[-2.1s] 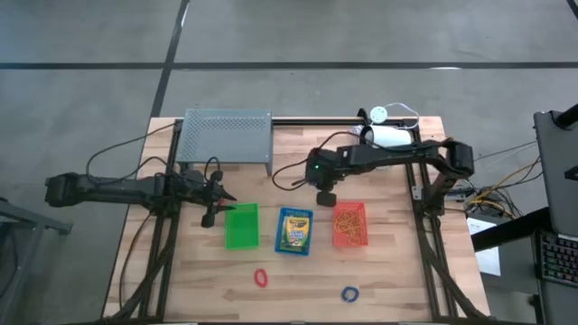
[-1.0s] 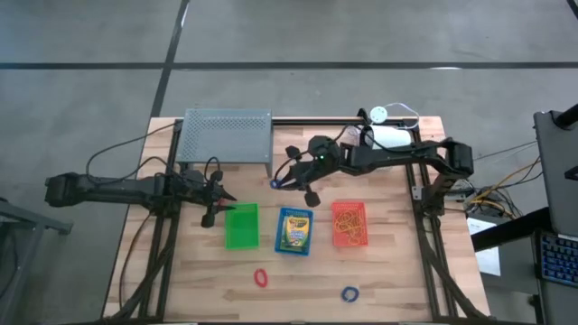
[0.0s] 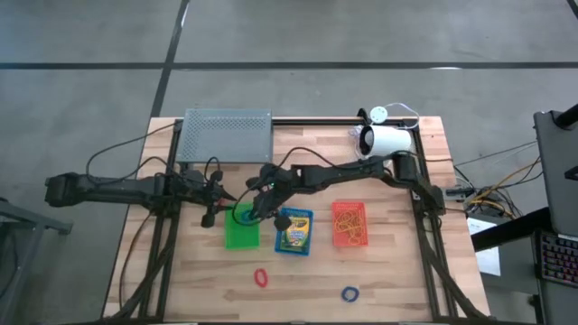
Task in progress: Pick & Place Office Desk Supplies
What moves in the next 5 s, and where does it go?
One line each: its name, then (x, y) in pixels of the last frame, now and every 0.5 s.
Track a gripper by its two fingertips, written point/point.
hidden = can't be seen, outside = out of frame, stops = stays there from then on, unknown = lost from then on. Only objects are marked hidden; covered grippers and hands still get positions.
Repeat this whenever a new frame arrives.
blue hair tie: (247, 216) (246, 221) (248, 227) stops
robot's right gripper: (250, 219)/(250, 217) (247, 225)/(246, 223) (248, 226)/(247, 225) (249, 227)/(246, 224) (249, 228)/(246, 224) (243, 223)/(241, 219) (248, 213)/(246, 209) (270, 208)/(269, 203) (305, 224)/(306, 218) (332, 250)/(332, 245) (349, 282)/(350, 277)

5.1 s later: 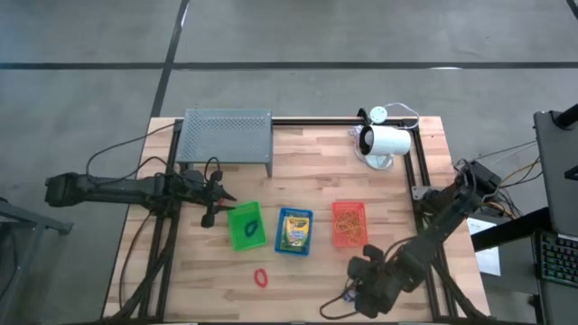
blue hair tie: (350, 294) (350, 294) (350, 294) (350, 294) (350, 294) (349, 294) (349, 293) (343, 284) (332, 267) (317, 245) (295, 232)
robot's right gripper: (351, 286)/(352, 281) (351, 294)/(353, 285) (352, 297)/(355, 289) (354, 294)/(356, 286) (354, 291)/(355, 286) (354, 290)/(354, 288) (352, 291)/(352, 289) (346, 284)/(347, 283) (336, 263)/(336, 261) (320, 240)/(320, 238) (297, 231)/(296, 229)

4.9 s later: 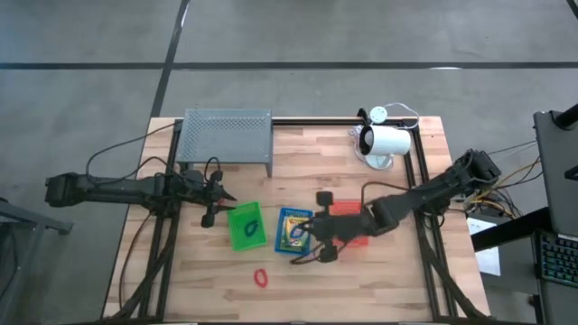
blue hair tie: (297, 232) (285, 229) (270, 225) (256, 228) (247, 231) stops
robot's right gripper: (300, 227)/(300, 226) (286, 224)/(285, 223) (270, 219)/(269, 218) (250, 223)/(249, 221) (249, 225)/(248, 224) (248, 226)/(247, 223) (249, 227)/(247, 223) (245, 226)/(243, 221) (244, 219)/(243, 214) (257, 240)/(256, 236) (269, 264)/(269, 259)

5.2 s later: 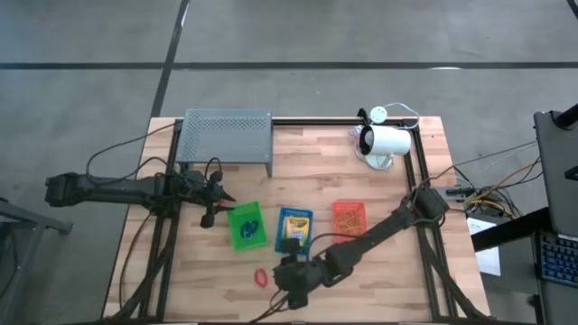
robot's right gripper: (273, 273)/(273, 269) (274, 285)/(273, 280) (278, 287)/(276, 282) (280, 283)/(279, 278) (294, 292)/(294, 285) (281, 291)/(281, 283) (273, 280)/(274, 272) (282, 270)/(283, 262) (317, 243)/(318, 233) (322, 229)/(323, 219) (305, 239)/(306, 230)

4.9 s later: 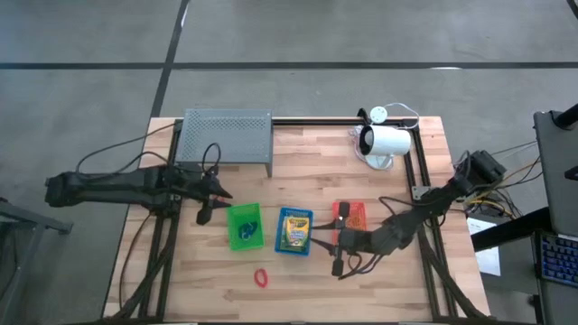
robot's right gripper: (307, 236)/(308, 228) (294, 247)/(296, 238) (291, 262)/(291, 254) (273, 281)/(274, 273) (266, 287)/(269, 279) (269, 284)/(272, 278) (266, 285)/(269, 278) (261, 281)/(265, 275) stops

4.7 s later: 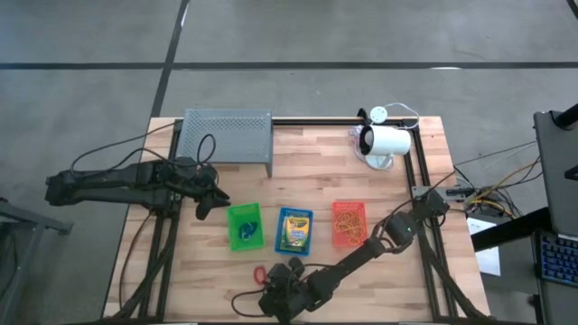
red hair tie: (260, 274) (261, 274) (267, 275) (274, 277) stops
robot's right gripper: (263, 280)/(267, 275) (266, 279)/(268, 277) (274, 286)/(276, 283) (282, 288)/(284, 285) (278, 283)/(279, 280) (275, 284)/(276, 281) (273, 288)/(273, 285) stops

